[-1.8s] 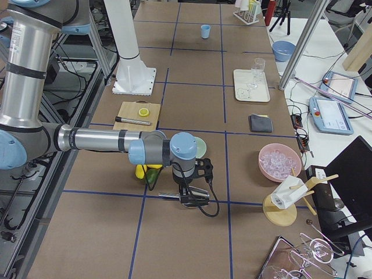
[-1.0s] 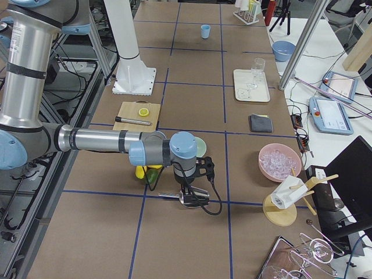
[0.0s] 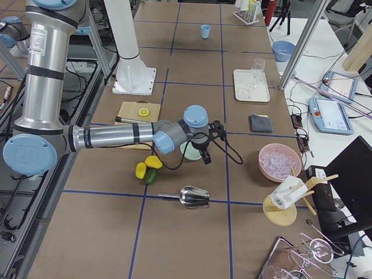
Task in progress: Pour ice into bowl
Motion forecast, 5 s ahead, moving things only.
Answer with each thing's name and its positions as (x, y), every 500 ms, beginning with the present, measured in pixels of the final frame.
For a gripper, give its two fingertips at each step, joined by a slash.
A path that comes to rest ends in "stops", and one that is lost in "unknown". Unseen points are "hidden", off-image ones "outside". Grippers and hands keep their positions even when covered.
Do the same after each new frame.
green bowl: (194, 149) (194, 149) (194, 149) (194, 147) (195, 141) (198, 129) (206, 104) (207, 77) (205, 70) (203, 68) (201, 65)
robot's right gripper: (199, 146)/(206, 161) (195, 143)/(200, 158) (191, 147)/(196, 161) (194, 150)/(198, 162) (197, 154)/(197, 156) (200, 140)/(200, 141) (207, 113)/(207, 114) (206, 85)/(206, 86) (205, 72)/(205, 73) (204, 69)/(204, 69) (201, 71)/(201, 72)

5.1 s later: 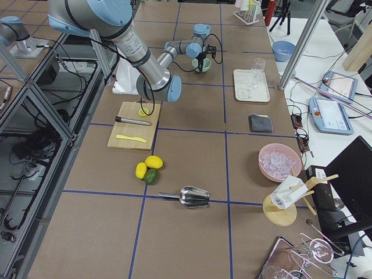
robot's left gripper: outside outside outside outside outside outside (221, 2)/(217, 6) (211, 10)/(208, 14) (205, 15)/(204, 20) (202, 21)/(201, 26) (202, 23)/(200, 29)
robot's right gripper: (201, 71)/(201, 72) (202, 69)/(202, 72) (213, 66)/(214, 75) (224, 85)/(228, 96) (230, 125)/(238, 137) (221, 156)/(229, 173) (216, 164)/(222, 182) stops

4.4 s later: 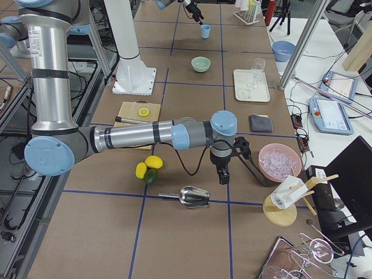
robot's left gripper: (203, 20)/(202, 26) (202, 23)/(200, 29) (203, 26)/(202, 32) (205, 30)/(204, 35) (206, 32)/(205, 38) (206, 32)/(205, 37) (209, 28)/(209, 34) (210, 27)/(210, 33) (211, 29)/(211, 35) stops

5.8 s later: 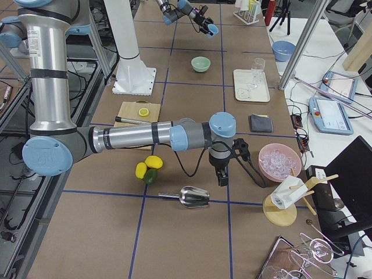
light blue cup: (212, 31) (217, 34) (218, 37) (216, 40) (214, 43) (212, 43) (211, 43) (211, 43) (210, 43) (210, 42) (209, 40)
robot's left gripper: (215, 31)/(212, 36) (222, 33)/(218, 39) (225, 33)/(221, 40) (221, 40)/(217, 48) (219, 42)/(215, 50) (218, 42)/(214, 50) (216, 43)/(212, 49) stops

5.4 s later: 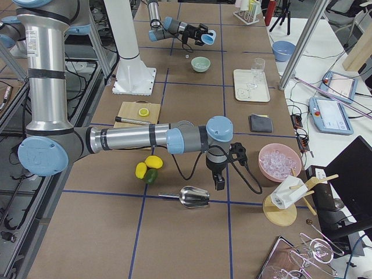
light blue cup: (209, 38) (207, 37) (206, 36) (206, 34) (205, 33) (206, 29) (206, 24) (207, 26) (207, 28) stops
robot's left gripper: (213, 36)/(211, 44) (213, 34)/(209, 43) (211, 36)/(207, 42) (210, 37)/(207, 41) (209, 33)/(207, 37) (208, 28)/(207, 31) (209, 23)/(209, 26) (209, 25)/(209, 28) (210, 26)/(209, 30) stops
robot's right gripper: (212, 169)/(218, 188) (212, 169)/(218, 188) (212, 169)/(218, 188) (207, 174)/(212, 193) (204, 178)/(207, 197) stops

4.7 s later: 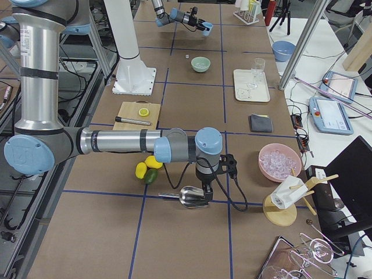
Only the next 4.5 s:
robot's left gripper: (210, 27)/(209, 31) (209, 28)/(208, 32) (208, 28)/(207, 33) (208, 26)/(207, 31) (209, 24)/(207, 29) (211, 23)/(208, 29) (218, 16)/(214, 24) (231, 0)/(225, 9) outside outside
robot's right gripper: (204, 177)/(207, 197) (204, 178)/(207, 197) (204, 177)/(207, 197) (204, 177)/(207, 197) (204, 177)/(207, 197) (204, 177)/(208, 197) (204, 177)/(208, 197) (204, 177)/(208, 196) (205, 175)/(209, 195) (208, 164)/(212, 184)

